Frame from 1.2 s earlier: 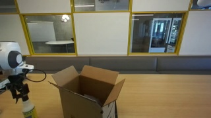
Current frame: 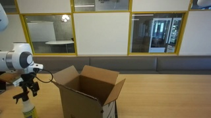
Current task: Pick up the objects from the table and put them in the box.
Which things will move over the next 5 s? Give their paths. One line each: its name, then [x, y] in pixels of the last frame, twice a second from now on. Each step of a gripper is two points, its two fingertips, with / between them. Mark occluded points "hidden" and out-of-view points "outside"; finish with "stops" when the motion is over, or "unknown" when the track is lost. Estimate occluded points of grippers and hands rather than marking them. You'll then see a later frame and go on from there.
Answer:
spray bottle with yellow label: [28, 108] [28, 108] [28, 108] [31, 108] [36, 107] [49, 99] [57, 88] [62, 76] [72, 62] [88, 51] [103, 56]
open cardboard box: [88, 95] [88, 95] [88, 95] [88, 95] [89, 95] [89, 95] [91, 95] [95, 95] [105, 97] [114, 98] [114, 98]
gripper: [35, 95]/[26, 92] [32, 97]/[22, 93] [30, 99]/[21, 96] [28, 100]/[24, 98] [32, 99]/[28, 97] [49, 91]/[46, 90] [56, 79]/[53, 79] [61, 65]/[57, 65] [70, 50]/[66, 50] [86, 34]/[82, 36] [104, 35]/[100, 37]

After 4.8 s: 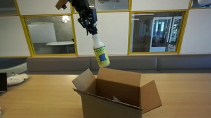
spray bottle with yellow label: [99, 48] [109, 68] [103, 85] [99, 96] hidden hidden hidden hidden hidden hidden hidden
gripper: [97, 31]/[94, 33] [108, 51]/[104, 51] [103, 75]/[99, 75] [98, 87]/[94, 85] [97, 96]/[89, 92] [99, 98]/[88, 92] [101, 87]/[89, 84] [96, 64]/[83, 66] [82, 46]/[69, 52] [64, 36]/[46, 45] [41, 31]/[18, 37]

